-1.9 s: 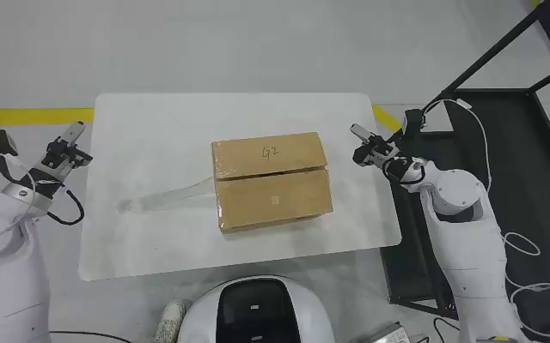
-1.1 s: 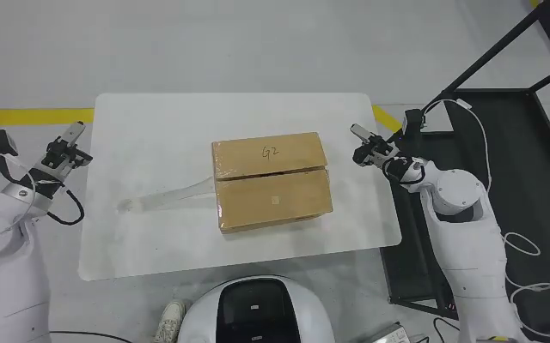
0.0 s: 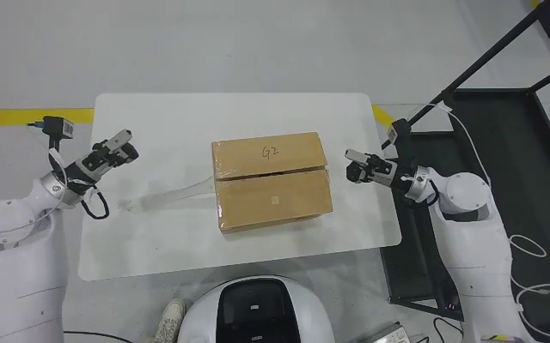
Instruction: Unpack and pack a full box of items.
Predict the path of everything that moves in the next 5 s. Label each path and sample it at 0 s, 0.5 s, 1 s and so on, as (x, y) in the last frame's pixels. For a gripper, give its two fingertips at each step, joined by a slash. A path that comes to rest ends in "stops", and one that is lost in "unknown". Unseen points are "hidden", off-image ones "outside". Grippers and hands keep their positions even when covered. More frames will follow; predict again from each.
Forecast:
brown cardboard box: (272, 181) (272, 181) (272, 181) (272, 181) (272, 181) (272, 181) (272, 184) (273, 196) stops
robot's left gripper: (136, 143)/(127, 133) (171, 151)/(160, 148) (171, 151)/(160, 148) (187, 152)/(179, 156) (188, 155)/(172, 152) stops
robot's right gripper: (348, 151)/(346, 168) (334, 158)/(335, 174) (334, 158)/(335, 174) (330, 168)/(329, 179) (325, 167)/(323, 176) (334, 171)/(325, 181) (349, 185)/(333, 195) (338, 224)/(329, 227) (310, 253)/(317, 251) (302, 250)/(312, 246) (311, 241)/(320, 240)

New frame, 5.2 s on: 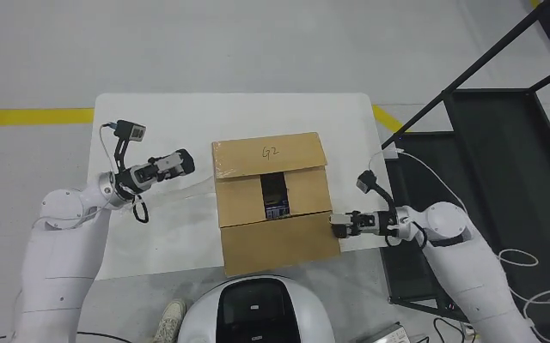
brown cardboard box: (273, 201) (273, 201) (273, 201) (273, 201) (273, 201) (273, 200) (273, 193) (272, 187) stops
robot's left gripper: (196, 157)/(179, 158) (230, 184)/(215, 186) (236, 182)/(232, 187) (241, 191)/(236, 185) (236, 185)/(228, 174) (231, 152)/(211, 137) (225, 114)/(200, 85) (219, 119)/(220, 90) (212, 134)/(230, 114) (198, 109)/(187, 84) (191, 164)/(170, 151)
robot's right gripper: (331, 218)/(331, 227) (373, 179)/(352, 200) (373, 180)/(352, 200) (373, 180)/(352, 200) (373, 180)/(352, 200) (373, 180)/(352, 200) (373, 180)/(352, 200) (373, 180)/(352, 200) (373, 180)/(352, 200) (361, 174)/(345, 195) (303, 171)/(309, 187)

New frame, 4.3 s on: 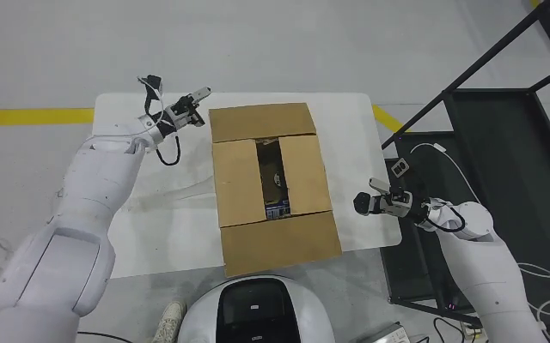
brown cardboard box: (272, 188) (272, 187) (272, 186) (272, 185) (272, 185) (272, 185) (266, 185) (261, 185) stops
robot's left gripper: (204, 113)/(209, 89) (195, 129)/(174, 107) (194, 196)/(179, 186) (187, 193)/(168, 183) (188, 180)/(187, 172) (178, 170)/(170, 160) (173, 148)/(155, 137) (195, 157)/(183, 141) (188, 170)/(190, 155) (201, 175)/(216, 165) (214, 162)/(227, 160)
robot's right gripper: (373, 180)/(352, 200) (333, 165)/(327, 185) (274, 184)/(289, 197) (274, 184)/(289, 197) (257, 188)/(273, 197) (234, 197)/(253, 202) (191, 224)/(211, 218) (170, 243)/(197, 231) (219, 206)/(238, 205) (256, 196)/(269, 199) (282, 183)/(291, 190)

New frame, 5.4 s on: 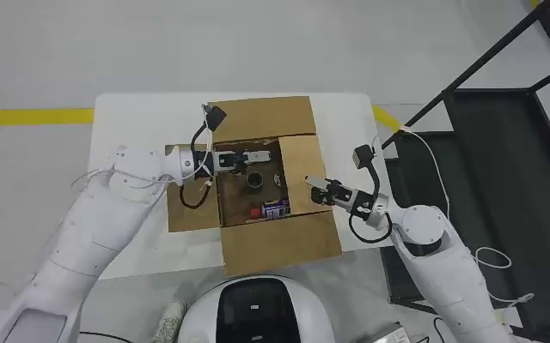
brown cardboard box: (260, 185) (260, 185) (260, 185) (260, 185) (260, 184) (264, 183) (268, 180) (269, 178) (262, 179) (256, 180) (250, 180)
blue spray can with red cap: (281, 208) (281, 208) (281, 208) (281, 208) (282, 207) (288, 202) (289, 200) (289, 198) (281, 200) (273, 202) (267, 204)
dark metal cylinder: (254, 181) (254, 181) (254, 181) (254, 181) (255, 180) (257, 178) (257, 178) (256, 178) (249, 178) (243, 178) (238, 178)
round silver flange: (282, 179) (282, 179) (282, 179) (282, 179) (282, 178) (284, 173) (283, 171) (282, 170) (277, 172) (271, 174) (267, 175)
robot's left gripper: (250, 163)/(269, 155) (259, 164)/(280, 158) (272, 159)/(295, 148) (285, 156)/(307, 147) (308, 144)/(325, 135) (300, 144)/(315, 138) (280, 159)/(286, 157) (237, 148)/(242, 146) (198, 145)/(202, 134) (173, 145)/(171, 131) (156, 155)/(145, 141)
robot's right gripper: (307, 177)/(311, 188) (309, 179)/(312, 190) (311, 178)/(314, 190) (307, 195)/(309, 206) (283, 217)/(292, 229) (332, 165)/(326, 185) (348, 136)/(346, 158) (347, 133)/(355, 155) (328, 152)/(341, 172) (312, 166)/(322, 187) (319, 157)/(332, 172)

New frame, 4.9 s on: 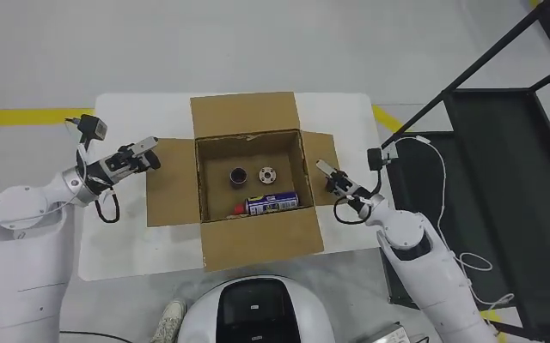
robot's left gripper: (161, 154)/(155, 140) (137, 158)/(118, 154) (121, 147)/(94, 135) stops
robot's right gripper: (317, 161)/(328, 179) (270, 174)/(299, 162) (238, 189)/(272, 170) (238, 189)/(271, 170) (217, 195)/(248, 161) (216, 192)/(247, 158) (221, 191)/(249, 157) stops

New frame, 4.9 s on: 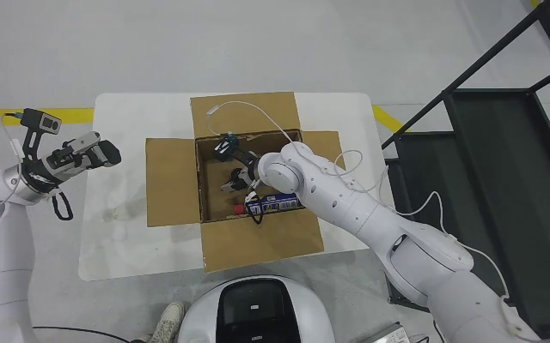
brown cardboard box: (251, 180) (251, 180) (251, 180) (251, 180) (251, 180) (252, 180) (255, 180) (261, 181) (267, 182) stops
blue spray can with red cap: (267, 204) (267, 204) (267, 204) (267, 204) (267, 204) (268, 204) (270, 204) (275, 205) (281, 206) stops
dark metal cylinder: (238, 178) (238, 178) (238, 178) (238, 178) (238, 178) (238, 178) (241, 178) (247, 178) (252, 178) stops
robot's left gripper: (121, 147)/(94, 135) (121, 147)/(94, 135) (121, 147)/(94, 135) (121, 147)/(95, 134) (127, 148)/(111, 131) (153, 156)/(153, 138) (180, 161)/(183, 145) (181, 156)/(183, 141) (141, 146)/(128, 130) (129, 148)/(113, 132) (129, 148)/(113, 132)
robot's right gripper: (221, 191)/(249, 159) (222, 191)/(251, 159) (223, 191)/(251, 159) (224, 194)/(250, 162) (226, 193)/(251, 159) (248, 201)/(269, 163) (256, 203)/(277, 164) (256, 201)/(278, 163) (244, 194)/(269, 158) (241, 194)/(266, 160) (242, 195)/(265, 165)

